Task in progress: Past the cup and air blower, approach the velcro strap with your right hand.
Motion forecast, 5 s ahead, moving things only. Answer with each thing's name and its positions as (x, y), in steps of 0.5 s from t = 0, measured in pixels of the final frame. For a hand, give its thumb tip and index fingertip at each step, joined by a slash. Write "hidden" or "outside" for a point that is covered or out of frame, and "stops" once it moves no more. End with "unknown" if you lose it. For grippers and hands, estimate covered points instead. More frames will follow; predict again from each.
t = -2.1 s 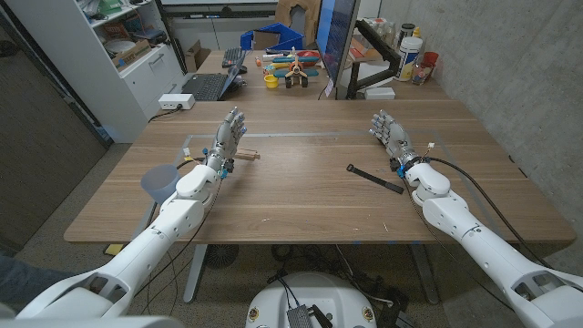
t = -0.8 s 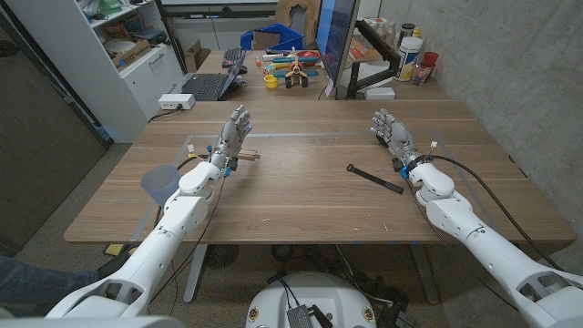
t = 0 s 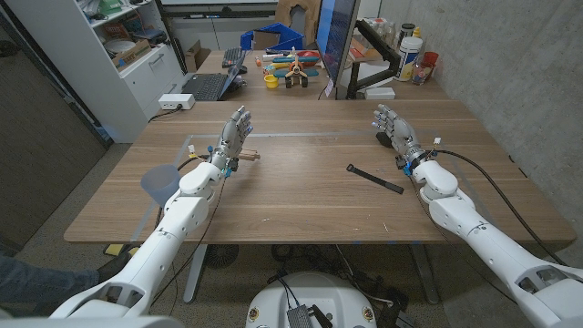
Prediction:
right robot hand: (383, 114)/(380, 105) (387, 111)/(383, 102) (392, 110)/(390, 101) (394, 109)/(392, 100) (393, 110)/(393, 101) (391, 111)/(394, 102) (388, 112)/(392, 104) (385, 115)/(388, 105) (382, 119)/(383, 106) (378, 122)/(379, 108) (373, 124)/(374, 110)

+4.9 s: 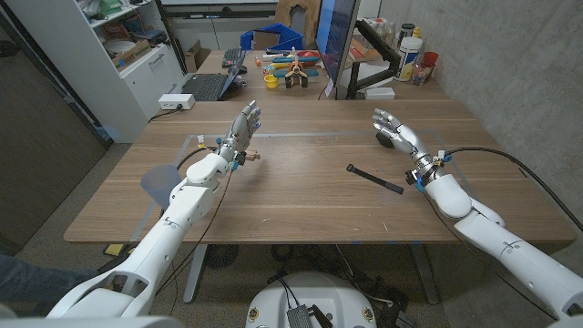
right robot hand: (374, 124)/(375, 109) (368, 127)/(370, 110) (363, 130)/(364, 112) (360, 136)/(361, 117) (358, 142)/(358, 124) (357, 148)/(356, 130) (357, 153)/(355, 135) (357, 159)/(355, 141) (356, 166)/(355, 148) (356, 171)/(354, 154) (356, 176)/(353, 160)

